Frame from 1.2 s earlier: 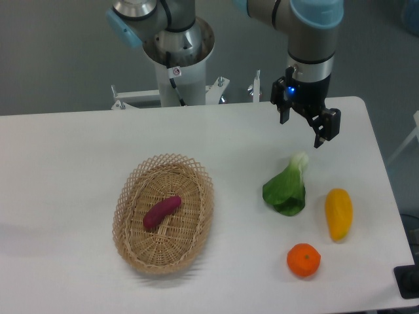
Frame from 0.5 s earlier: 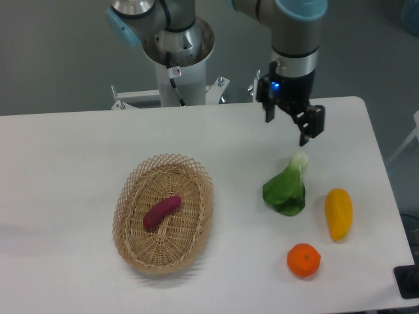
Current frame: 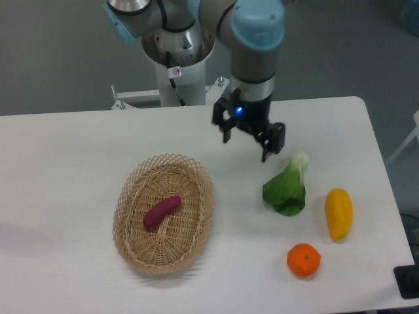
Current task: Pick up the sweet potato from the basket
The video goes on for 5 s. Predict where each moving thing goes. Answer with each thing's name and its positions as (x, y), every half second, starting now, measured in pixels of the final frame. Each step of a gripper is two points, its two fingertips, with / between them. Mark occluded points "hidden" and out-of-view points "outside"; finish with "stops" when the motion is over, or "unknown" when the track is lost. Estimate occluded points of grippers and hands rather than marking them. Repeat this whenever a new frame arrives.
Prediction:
purple sweet potato: (162, 212) (162, 212) (162, 212) (162, 212) (162, 212) (164, 213) (172, 216) (180, 220) (218, 210) (265, 186) (302, 163)
gripper: (262, 157)/(226, 141) (227, 187)/(191, 172) (193, 213)/(163, 194) (176, 222)/(149, 201) (173, 223)/(147, 202) (164, 221)/(153, 212) (165, 221)/(156, 213) (167, 227)/(158, 220) (218, 219)/(205, 214) (283, 184)/(270, 178) (305, 166)/(292, 160)

